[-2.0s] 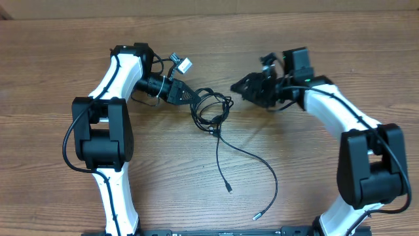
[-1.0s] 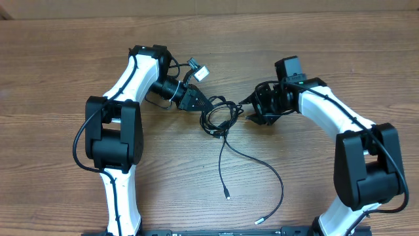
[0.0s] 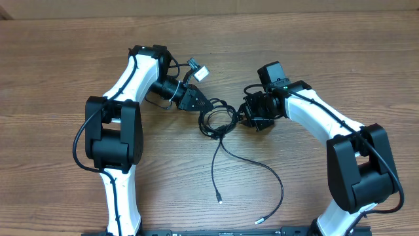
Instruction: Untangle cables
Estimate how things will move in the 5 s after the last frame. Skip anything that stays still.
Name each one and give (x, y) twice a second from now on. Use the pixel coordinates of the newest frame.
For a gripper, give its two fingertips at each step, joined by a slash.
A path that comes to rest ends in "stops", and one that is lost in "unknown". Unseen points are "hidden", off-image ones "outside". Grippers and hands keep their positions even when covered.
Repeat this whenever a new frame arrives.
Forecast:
tangled black cables: (226, 135) (223, 136) (222, 137) (220, 138) (217, 139) stops
robot's left gripper: (213, 107)/(213, 108) (213, 107)/(213, 108) (212, 104)/(212, 104) (211, 104)/(211, 104) (211, 104)/(211, 104) (210, 104)/(210, 105) (210, 104)/(210, 104) (208, 102)/(208, 102) stops
robot's right gripper: (238, 116)/(241, 122) (238, 123)/(241, 130) (238, 128)/(242, 137) (236, 130)/(239, 136) (232, 131)/(235, 134) (228, 129)/(245, 136) (236, 127)/(255, 127) (231, 129)/(246, 124) (231, 130)/(245, 125) (233, 137)/(247, 131) (231, 127)/(246, 122)

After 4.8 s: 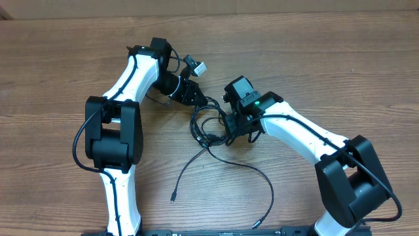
tangled black cables: (215, 138) (217, 136) (220, 134) (222, 135) (224, 135) (225, 136) (225, 136) (225, 136) (224, 136) (222, 135) (220, 134)
robot's left gripper: (207, 102)/(207, 102) (206, 102)/(207, 102) (206, 102)/(206, 102) (208, 105)/(208, 105) (208, 105)/(208, 105) (211, 108)/(211, 108) (213, 110)/(213, 110) (213, 109)/(214, 109) (214, 105)/(215, 107) (207, 99)/(214, 104) (198, 100)/(209, 103)
robot's right gripper: (229, 130)/(243, 125) (232, 120)/(246, 115) (233, 113)/(247, 110) (235, 106)/(250, 108) (240, 113)/(250, 117) (241, 106)/(253, 118) (239, 110)/(243, 117) (246, 115)/(246, 115) (244, 112)/(248, 118) (246, 112)/(251, 119) (248, 113)/(254, 121)

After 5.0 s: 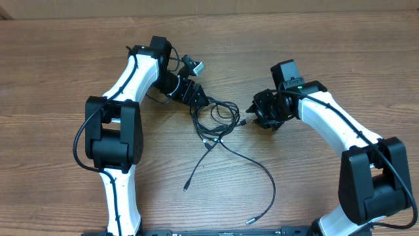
robot's left gripper: (198, 100)/(209, 103) (203, 103)/(210, 106) (210, 107)/(210, 107) (213, 103)/(213, 103) (214, 103)/(214, 103) (217, 103)/(217, 103) (218, 103)/(219, 103) (219, 103)/(219, 103) (218, 104)/(220, 103) (206, 101)/(217, 96) (192, 102)/(204, 100)
robot's right gripper: (248, 113)/(254, 121) (248, 114)/(254, 120) (235, 112)/(247, 119) (214, 119)/(223, 121) (212, 120)/(220, 120) (212, 119)/(219, 119) (206, 123)/(213, 123) (207, 119)/(215, 118) (210, 118)/(211, 118) (222, 112)/(222, 112) (227, 112)/(231, 114)

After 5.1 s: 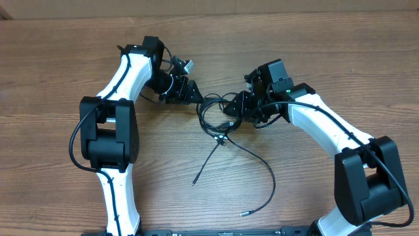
tangled black cables: (223, 130) (223, 130) (223, 130) (222, 131) (213, 133) (201, 134) (199, 135) stops
robot's left gripper: (191, 102)/(203, 101) (199, 108)/(206, 108) (202, 125)/(209, 124) (206, 136)/(215, 134) (183, 139)/(192, 138) (161, 130)/(169, 129) (176, 127)/(192, 122) (180, 131)/(188, 126) (180, 136)/(187, 131) (185, 134)/(190, 131) (186, 132)/(186, 132)
robot's right gripper: (225, 111)/(237, 115) (230, 113)/(248, 119) (243, 115)/(266, 122) (243, 116)/(268, 124) stops

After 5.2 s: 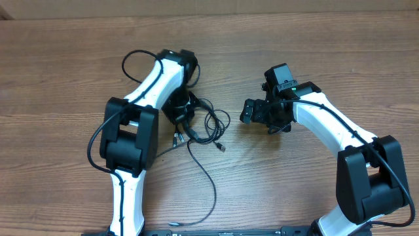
robot's left gripper: (185, 125)/(185, 124) (183, 117)/(183, 117) (173, 112)/(178, 112) (171, 122)/(181, 121) (166, 119)/(182, 119) (166, 121)/(182, 119) (170, 126)/(187, 125) (169, 126)/(185, 126) (168, 128)/(184, 128) (159, 135)/(177, 136) (158, 136)/(178, 137)
robot's right gripper: (242, 119)/(270, 125) (238, 122)/(264, 126) (238, 123)/(264, 126) (238, 123)/(264, 127) (235, 128)/(262, 130) stops

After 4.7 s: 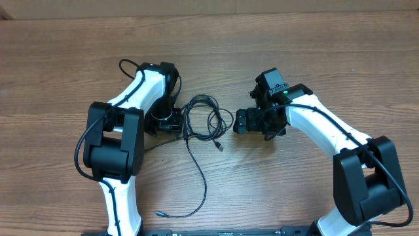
robot's left gripper: (157, 137)/(176, 137) (159, 136)/(182, 136) (164, 131)/(188, 130) (165, 132)/(185, 132) (166, 132)/(187, 132) (165, 125)/(184, 127) (157, 109)/(178, 111) stops
robot's right gripper: (236, 130)/(263, 131) (236, 130)/(263, 131) (236, 130)/(264, 131) (237, 131)/(264, 131) (237, 131)/(264, 132) (238, 133)/(265, 134) (226, 133)/(253, 131) (216, 134)/(243, 126) (216, 128)/(243, 120) (216, 125)/(242, 116) (237, 127)/(264, 116)

